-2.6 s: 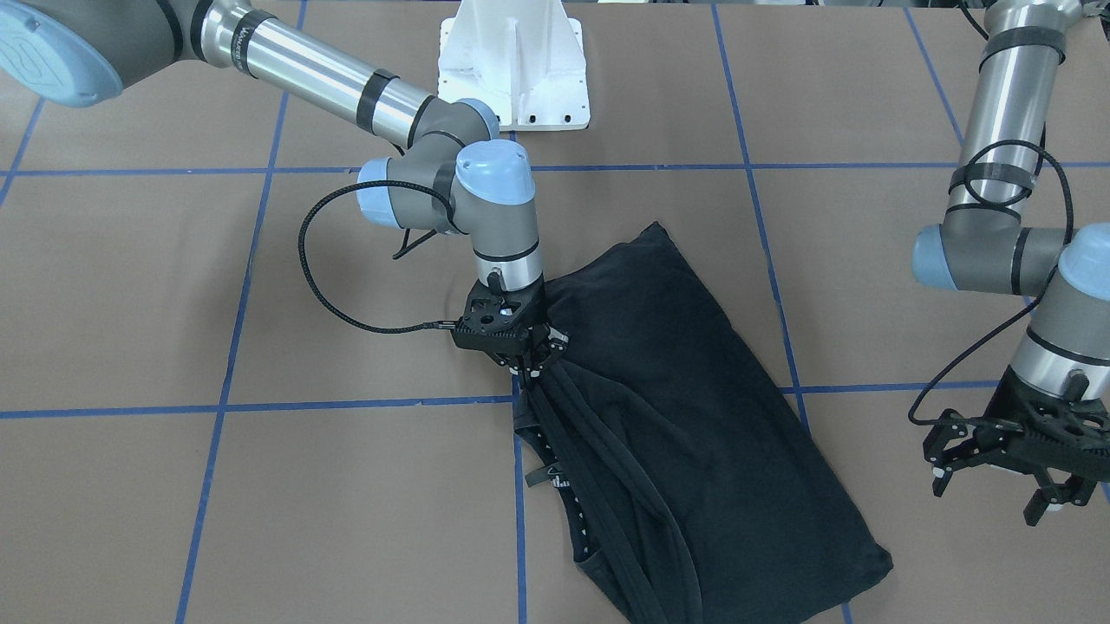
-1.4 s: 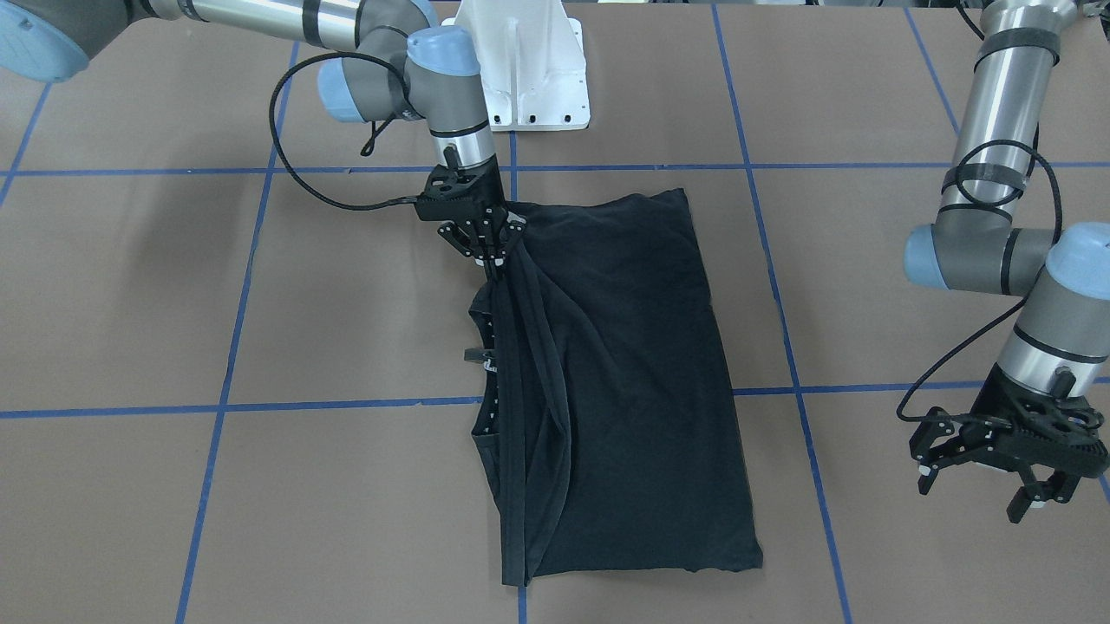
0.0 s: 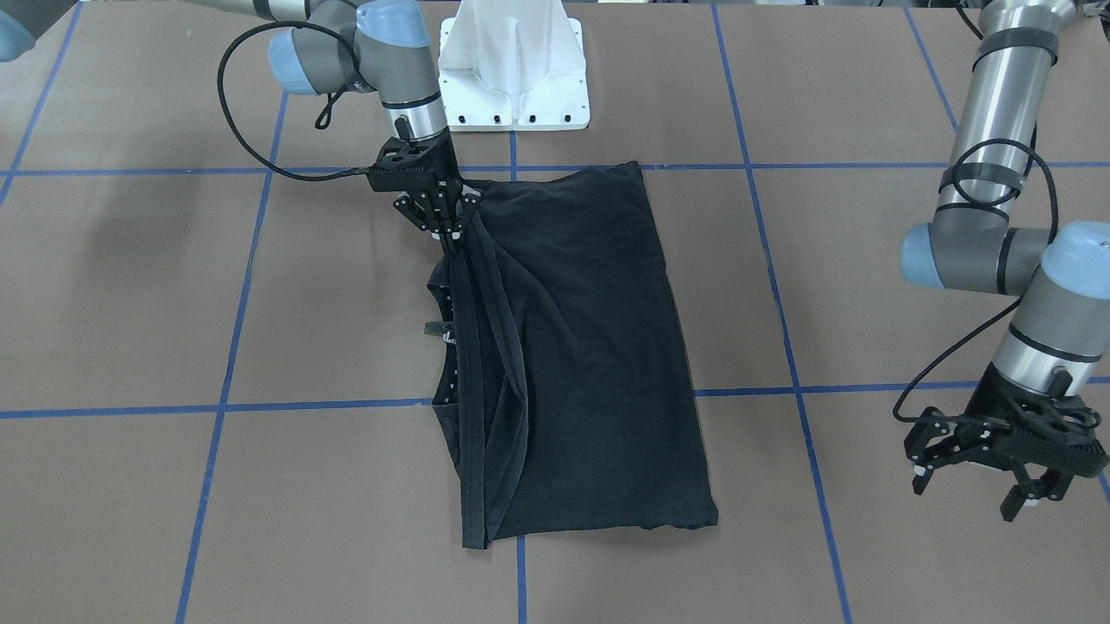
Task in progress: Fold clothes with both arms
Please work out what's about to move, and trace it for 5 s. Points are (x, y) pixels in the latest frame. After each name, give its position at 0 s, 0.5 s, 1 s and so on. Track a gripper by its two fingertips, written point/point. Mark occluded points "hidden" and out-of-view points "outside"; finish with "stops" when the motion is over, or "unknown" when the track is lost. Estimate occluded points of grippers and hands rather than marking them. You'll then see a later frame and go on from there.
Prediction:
robot's left gripper: (999, 515)/(917, 490) (979, 511)/(899, 485) (974, 508)/(894, 481) (974, 504)/(894, 476) (974, 502)/(894, 475) (971, 502)/(892, 474) (969, 501)/(890, 474) (969, 501)/(890, 474) (961, 498)/(884, 473) stops
robot's right gripper: (455, 253)/(451, 253) (467, 232)/(427, 233) (509, 257)/(446, 257) (553, 332)/(495, 328) (539, 368)/(492, 365) (515, 370)/(512, 370) (496, 382)/(496, 382) (428, 377)/(427, 377) (452, 366)/(401, 366) (486, 309)/(422, 305) (501, 258)/(443, 250)

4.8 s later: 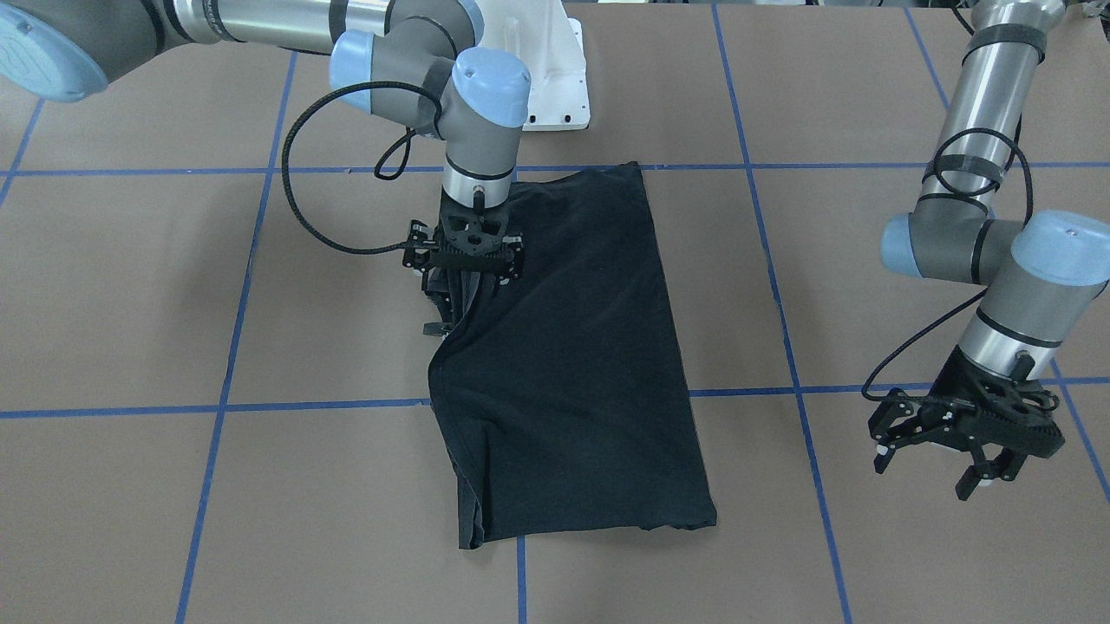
robot's right gripper: (498, 270)/(438, 263) (497, 249)/(446, 241) (474, 247)/(442, 242) (488, 242)/(458, 237) (489, 242)/(459, 237) (475, 240)/(450, 236) (468, 240)/(449, 236) (481, 241)/(462, 239) (478, 246)/(459, 243) (469, 247)/(458, 245) (455, 243)/(453, 243)

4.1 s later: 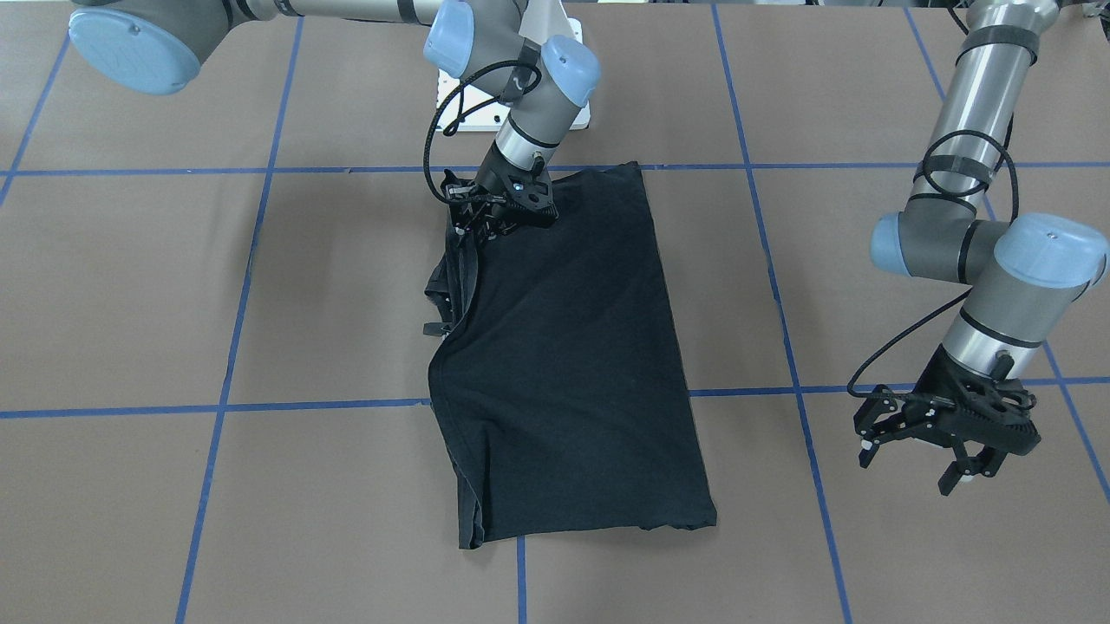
robot's left gripper: (938, 490)/(864, 464) (937, 490)/(864, 464) (936, 489)/(862, 463) (935, 489)/(862, 463) (929, 486)/(856, 460) (871, 425)/(805, 400) (746, 273)/(689, 250) (667, 200)/(617, 183) (642, 174)/(598, 164) (628, 172)/(593, 167) (618, 172)/(587, 167)
robot's right gripper: (476, 246)/(458, 244) (465, 246)/(459, 245) (448, 241)/(447, 241) (414, 234)/(411, 233) (440, 215)/(406, 212) (441, 187)/(373, 186) (426, 189)/(358, 196) (402, 194)/(337, 207) (387, 195)/(323, 211) stops

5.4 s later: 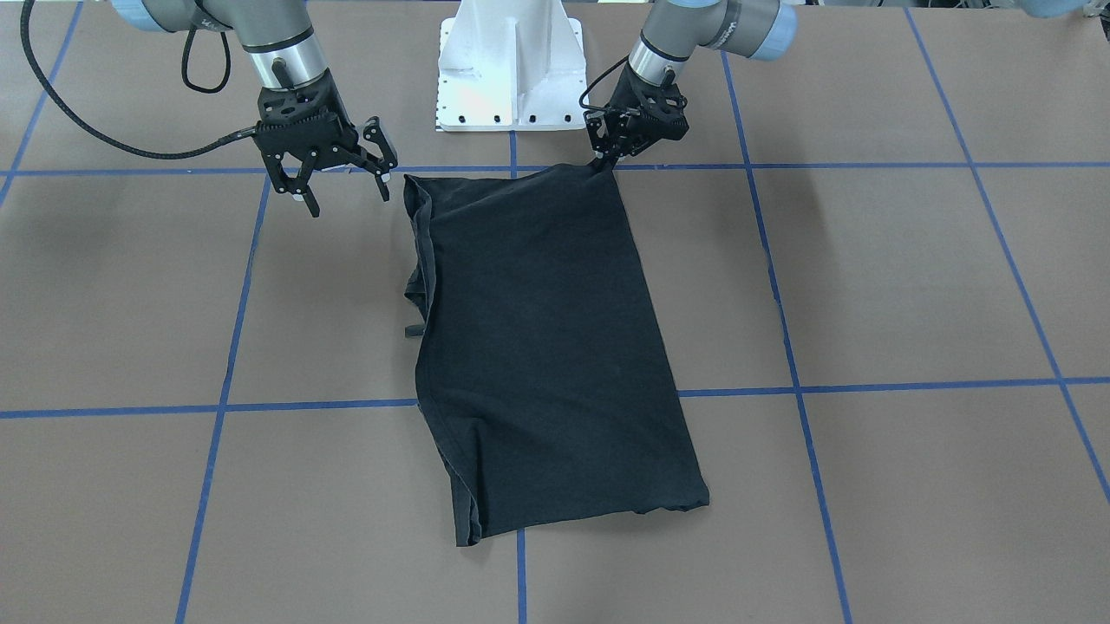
black shirt: (550, 352) (552, 349) (555, 347) (555, 347) (555, 347) (555, 347) (555, 346) (555, 345) (556, 340) (551, 317) (544, 288)
robot's left gripper: (609, 172)/(594, 169) (611, 167)/(610, 167) (628, 160)/(627, 159) (626, 158)/(625, 158) (626, 157)/(624, 157) (625, 157)/(624, 157) (625, 157)/(624, 157) (624, 157)/(623, 157) (619, 151)/(618, 151) (607, 119)/(606, 118) (605, 77)/(604, 77)
robot's right gripper: (385, 200)/(321, 215) (388, 209)/(325, 220) (439, 232)/(380, 237) (471, 244)/(418, 246) (470, 240)/(423, 241) (462, 245)/(425, 245) (459, 250)/(427, 249) (443, 252)/(441, 252) (445, 246)/(443, 246) (433, 220)/(430, 220) (430, 191)/(428, 191)

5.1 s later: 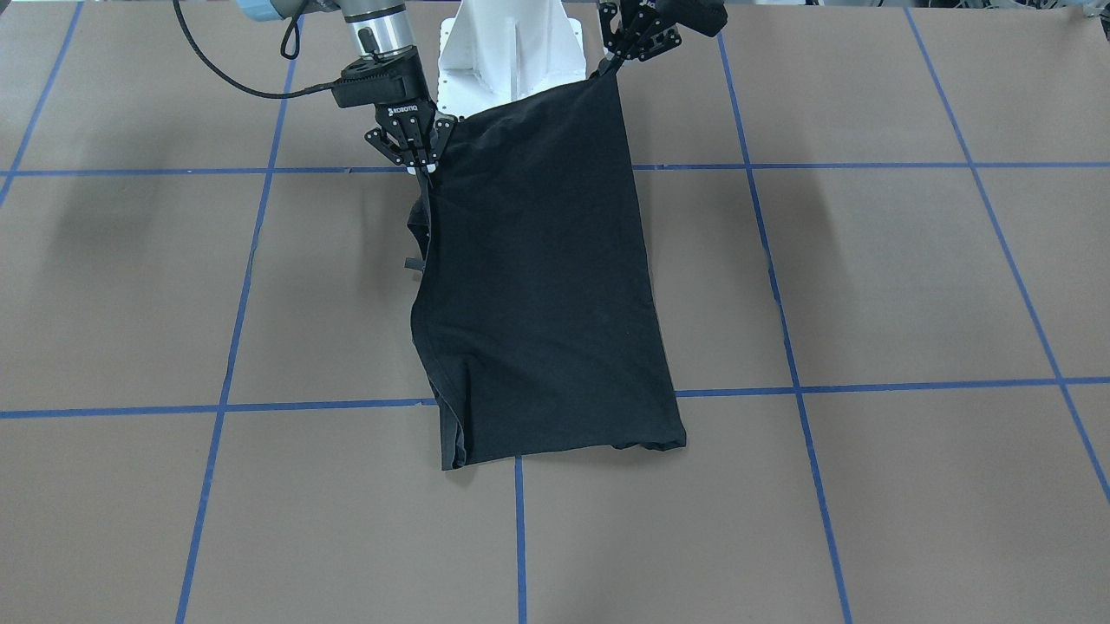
black shirt: (543, 283) (542, 308) (541, 333) (539, 358) (546, 374) (547, 381) stops
robot's left gripper: (605, 78)/(604, 78) (609, 149)/(608, 148) (653, 239)/(651, 239) (665, 365)/(663, 364) (667, 450)/(666, 450) (677, 469)/(669, 468) (753, 439)/(690, 422) (819, 401)/(749, 375) stops
robot's right gripper: (432, 190)/(429, 191) (435, 216)/(432, 216) (433, 249)/(430, 249) (444, 297)/(441, 297) (446, 342)/(443, 341) (443, 360)/(434, 359) (497, 354)/(439, 348) (558, 353)/(490, 346) (564, 346)/(504, 336) (556, 329)/(501, 320) (548, 311)/(500, 302)

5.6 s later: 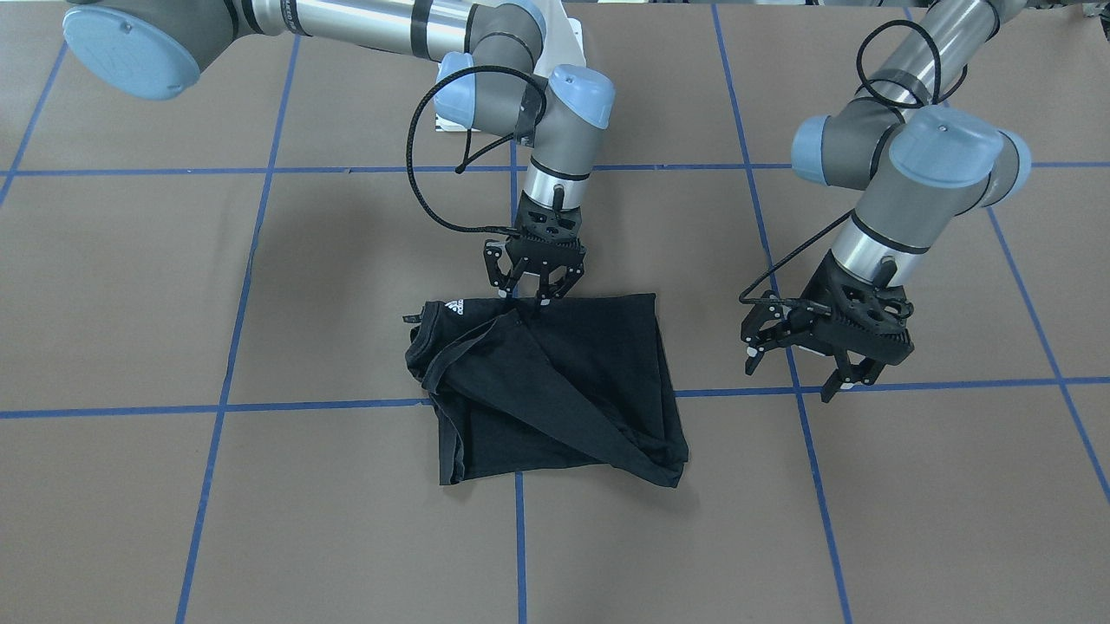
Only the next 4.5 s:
robot's left gripper: (820, 397)/(751, 371) (819, 397)/(750, 372) (819, 397)/(749, 371) (819, 396)/(749, 371) (819, 396)/(750, 371) (819, 393)/(749, 368) (871, 376)/(795, 347) (1063, 346)/(971, 318) outside outside
robot's right gripper: (532, 315)/(505, 310) (520, 325)/(506, 322) (513, 329)/(513, 329) (482, 390)/(482, 390) (432, 482)/(432, 482) (450, 494)/(425, 490) (417, 442)/(340, 435) (218, 343)/(131, 348) outside outside

